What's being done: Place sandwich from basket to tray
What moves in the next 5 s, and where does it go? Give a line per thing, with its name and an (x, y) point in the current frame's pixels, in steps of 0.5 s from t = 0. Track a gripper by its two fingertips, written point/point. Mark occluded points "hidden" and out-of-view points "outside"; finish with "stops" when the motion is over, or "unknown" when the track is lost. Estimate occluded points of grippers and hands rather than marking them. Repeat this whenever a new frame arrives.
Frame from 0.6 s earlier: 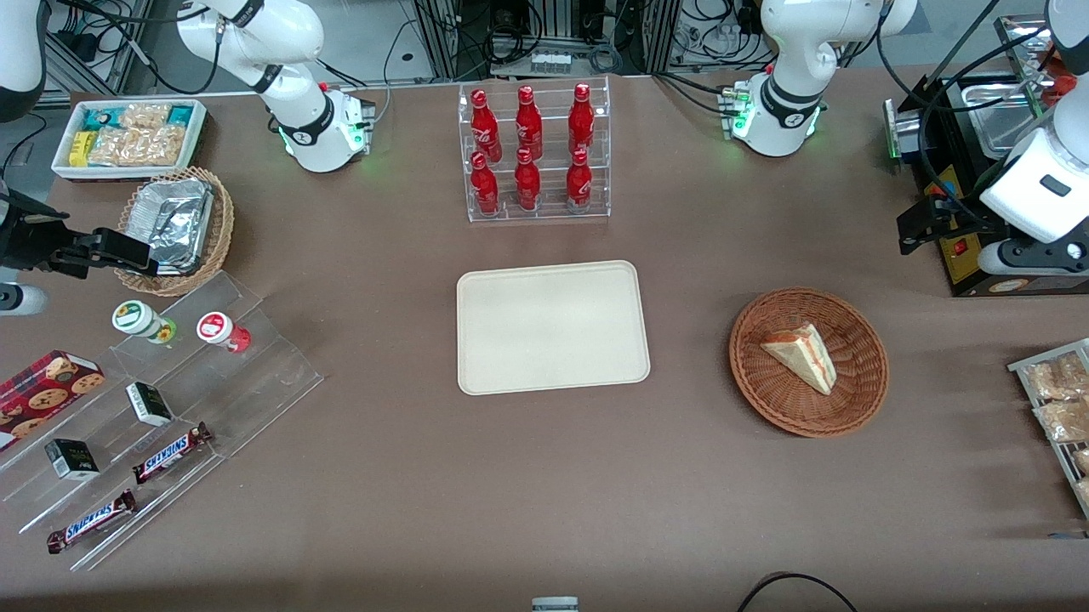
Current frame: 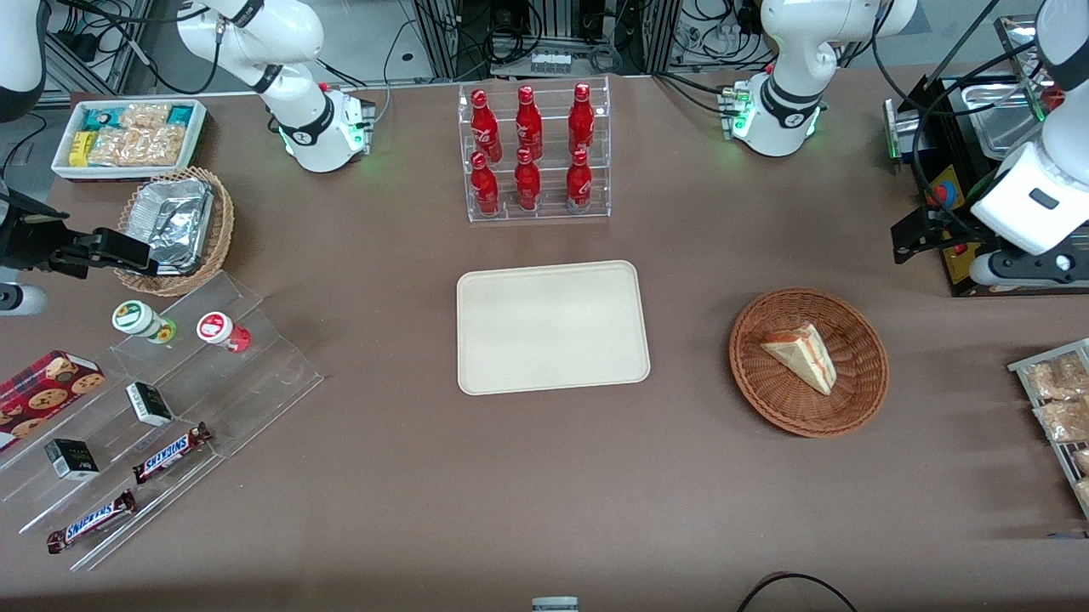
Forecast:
triangular sandwich: (803, 355) (803, 355) (803, 355) (803, 355) (803, 355) (803, 355) (803, 355) (797, 359) (785, 364) (729, 363) (634, 355)
gripper: (899, 258)/(973, 259) (864, 299)/(929, 294) (831, 336)/(878, 314) (808, 345)/(849, 323) (788, 353)/(826, 330) (785, 350)/(821, 327) (784, 356)/(817, 333) (794, 354)/(807, 345) (812, 352)/(819, 347) (690, 335)/(700, 333) (597, 330)/(607, 330)

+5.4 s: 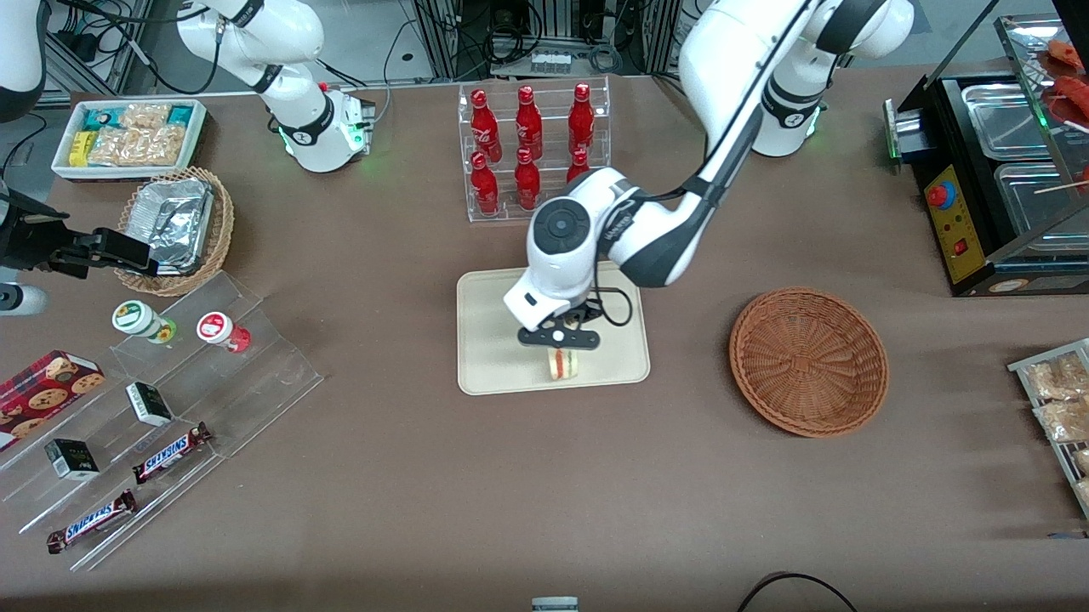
triangular sandwich: (561, 348) (555, 341) (555, 332) stops
gripper: (558, 324)/(568, 324) (549, 319)/(558, 320) (547, 311)/(563, 312) (534, 314)/(578, 314) (572, 321)/(624, 315) (686, 306)/(748, 297) (788, 286)/(853, 285) (843, 279)/(910, 282) (893, 271)/(960, 277) (898, 259)/(968, 263) (901, 253)/(971, 257)

